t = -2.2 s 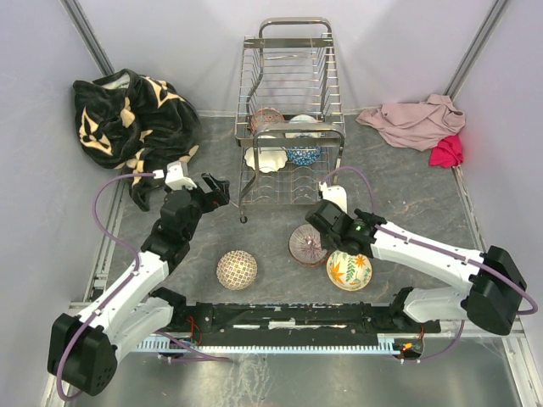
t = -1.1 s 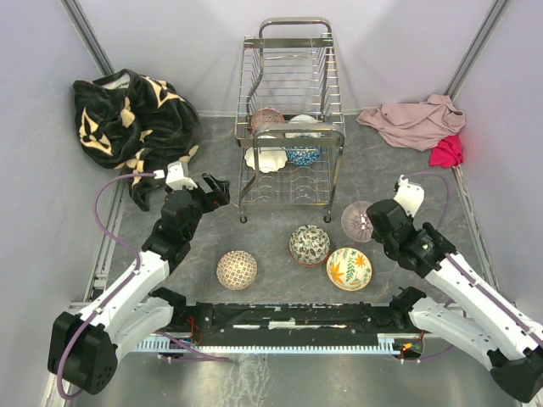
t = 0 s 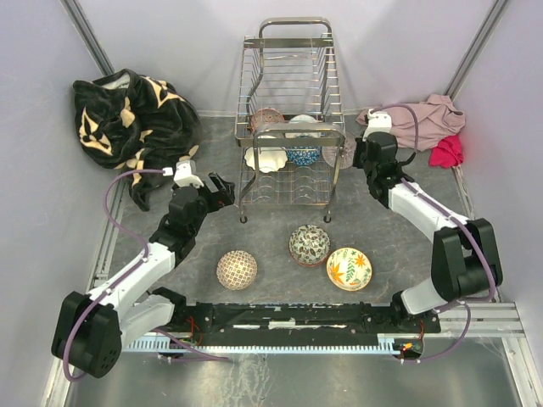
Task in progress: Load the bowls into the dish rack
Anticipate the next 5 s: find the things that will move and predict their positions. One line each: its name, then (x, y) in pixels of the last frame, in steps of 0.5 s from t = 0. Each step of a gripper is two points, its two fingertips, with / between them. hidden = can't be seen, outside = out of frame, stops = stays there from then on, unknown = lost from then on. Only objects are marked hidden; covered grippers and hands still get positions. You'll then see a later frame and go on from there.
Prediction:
purple striped bowl: (339, 150) (318, 153) (305, 166) (301, 166) (298, 170) stops
robot's left gripper: (208, 190)/(232, 183) (210, 190)/(233, 183) (211, 189)/(234, 183) (211, 189)/(234, 182) (211, 187)/(234, 181) (211, 187)/(234, 180) (207, 188)/(231, 181) (195, 187)/(218, 177) (202, 197)/(223, 190) (208, 217)/(229, 212) (217, 248)/(238, 238)
robot's right gripper: (361, 148)/(361, 148) (335, 145)/(335, 145) (325, 155)/(325, 155) (318, 155)/(318, 155) (311, 161)/(311, 161) (307, 173)/(321, 160) (317, 165)/(338, 158) (350, 160)/(375, 165) (361, 200)/(388, 207) (362, 207)/(388, 215) (354, 204)/(379, 210)

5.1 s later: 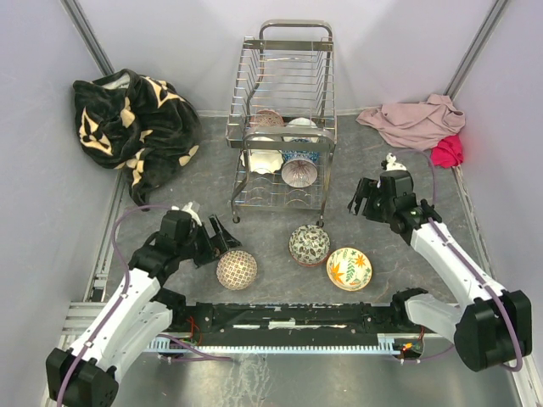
purple striped bowl: (300, 171) (300, 171) (300, 171) (306, 170) (314, 169) stops
brown lattice-patterned bowl: (237, 270) (237, 270) (237, 270) (237, 271) (239, 272) (241, 272) (247, 272) (247, 254) (243, 222) (233, 185) (246, 181)
two-tier metal dish rack: (283, 125) (283, 125) (283, 125) (292, 124) (302, 123) stops
robot's left gripper: (219, 256)/(239, 244) (220, 256)/(239, 245) (220, 250)/(238, 239) (225, 251)/(243, 241) (228, 262)/(249, 253) (230, 272)/(252, 267) (234, 273)/(238, 272) (234, 264)/(235, 263) (226, 221)/(227, 220) (210, 182)/(212, 182) (225, 167)/(226, 167)
robot's right gripper: (350, 206)/(373, 211) (321, 207)/(342, 201) (321, 192)/(340, 190) (338, 182)/(352, 183) (345, 177)/(366, 178) (349, 185)/(371, 185) stops

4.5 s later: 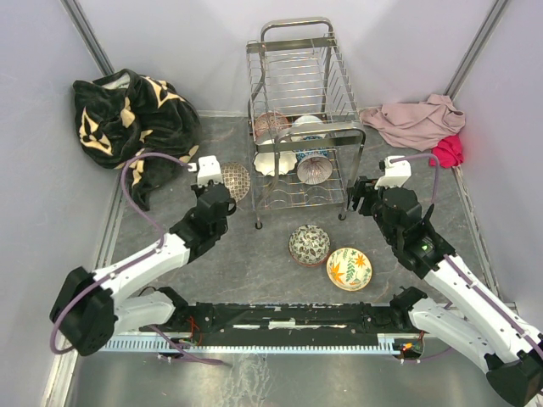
purple striped bowl: (314, 169) (314, 169) (314, 169) (315, 168) (318, 168) (320, 168) (321, 168) (322, 169) (323, 170) (324, 173) (325, 177)
brown lattice-patterned bowl: (232, 181) (248, 181) (264, 181) (272, 180) (276, 178) (279, 177) (281, 177) (282, 177) (283, 178) (284, 179) (286, 182)
two-tier metal dish rack: (302, 123) (302, 123) (302, 123) (304, 123) (306, 123) (308, 123) (309, 123) (310, 124) (311, 125) (312, 128) (313, 131)
robot's left gripper: (211, 181)/(212, 180) (227, 167)/(228, 167) (248, 166)/(249, 167) (257, 165)/(258, 166) (264, 161)/(265, 162) (270, 162)/(271, 163) (272, 163)/(275, 167) (273, 165)/(274, 166) (271, 162)/(271, 162) (274, 166)/(274, 166) (277, 170)/(277, 170)
robot's right gripper: (349, 187)/(372, 186) (350, 186)/(373, 186) (351, 187)/(374, 186) (350, 187)/(372, 187) (350, 187)/(373, 187) (350, 187)/(373, 187) (350, 187)/(373, 187) (351, 187)/(374, 186) (351, 187)/(374, 186) (350, 186)/(372, 187) (358, 193)/(373, 195)

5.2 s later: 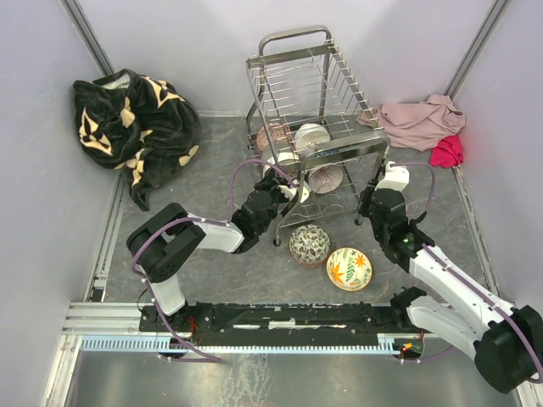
purple striped bowl: (325, 178) (324, 179) (322, 180) (320, 181) (317, 182) (314, 182) (314, 181) (324, 180) (334, 178) stops
brown lattice-patterned bowl: (287, 182) (287, 185) (288, 190) (287, 194) (285, 197) (283, 199) (283, 199) (291, 194) (299, 188) stops
two-tier metal dish rack: (314, 132) (312, 134) (307, 137) (303, 139) (300, 142) (297, 143) (296, 143) (309, 139) (322, 135) stops
dark leaf-patterned bowl: (309, 245) (309, 247) (310, 249) (311, 251) (311, 253) (311, 255) (312, 255) (314, 257) stops
orange flower bowl: (349, 269) (350, 269) (351, 270) (352, 271) (353, 271) (353, 272) (354, 272) (356, 273) stops
robot's left gripper: (277, 171)/(277, 171) (278, 175)/(278, 175) (282, 180)/(282, 180) (278, 185)/(280, 188) (275, 188)/(277, 191) (274, 189)/(275, 192) (274, 189)/(275, 192) (288, 177)/(289, 178) (289, 172)/(289, 172) stops
robot's right gripper: (362, 192)/(368, 193) (363, 191)/(369, 192) (363, 190)/(369, 191) (362, 189)/(368, 190) (361, 189)/(366, 189) (358, 188)/(364, 189) (359, 187)/(365, 188) (373, 193)/(380, 197) (381, 189)/(386, 194) stops

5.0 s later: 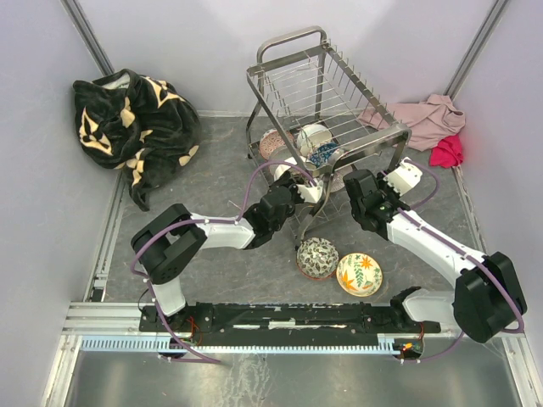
purple striped bowl: (336, 176) (336, 176) (334, 177) (329, 177) (319, 176) (315, 176) stops
brown lattice-patterned bowl: (300, 186) (300, 186) (298, 189) (294, 192) (285, 196) stops
two-tier metal dish rack: (322, 133) (322, 133) (320, 135) (314, 138) (302, 142) (297, 142) stops
robot's left gripper: (292, 174)/(292, 174) (290, 176)/(290, 176) (290, 178)/(293, 183) (284, 178)/(292, 193) (277, 181)/(288, 201) (265, 185)/(282, 206) (260, 172)/(287, 192) (233, 189)/(260, 195) (207, 200)/(231, 194) (211, 206)/(233, 200) (214, 193)/(229, 188)
robot's right gripper: (382, 185)/(388, 190) (382, 185)/(388, 190) (382, 184)/(387, 189) (379, 184)/(385, 189) (370, 183)/(376, 187) (360, 183)/(366, 188) (361, 179)/(367, 183) (361, 178)/(368, 183) (360, 179)/(367, 182) (357, 175)/(370, 179) (358, 172)/(368, 175)

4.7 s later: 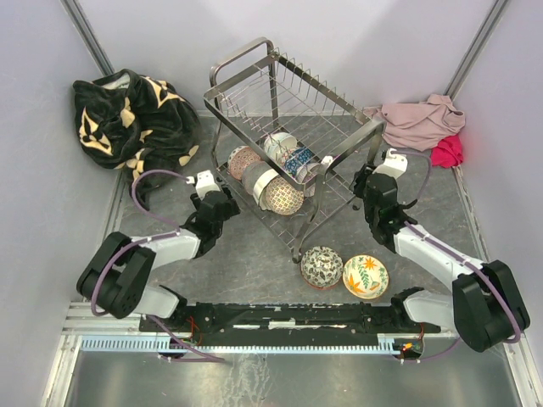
purple striped bowl: (311, 177) (312, 173) (321, 164) (319, 159) (308, 162) (307, 165) (307, 165) (307, 165) (306, 165) stops
brown lattice-patterned bowl: (283, 196) (285, 193) (288, 172) (284, 162) (272, 162) (272, 165) (272, 165) (272, 166) (270, 171) (269, 176) (265, 176)
two-tier metal dish rack: (292, 142) (294, 140) (305, 123) (305, 116) (294, 117) (294, 119) (294, 119) (293, 119) (293, 119) (292, 120) (288, 121)
robot's left gripper: (214, 204)/(232, 198) (213, 186)/(226, 180) (230, 152)/(242, 147) (233, 144)/(246, 139) (226, 157)/(246, 150) (241, 173)/(256, 167) (254, 176)/(266, 172) (256, 171)/(259, 170) (258, 169)/(258, 169) (251, 174)/(251, 174) (247, 168)/(247, 168)
robot's right gripper: (359, 172)/(371, 176) (358, 171)/(368, 173) (358, 169)/(366, 171) (350, 170)/(357, 171) (331, 180)/(338, 180) (331, 183)/(338, 182) (331, 183)/(338, 182) (331, 182)/(338, 182) (331, 182)/(338, 182) (330, 181)/(336, 181) (328, 179)/(334, 179)

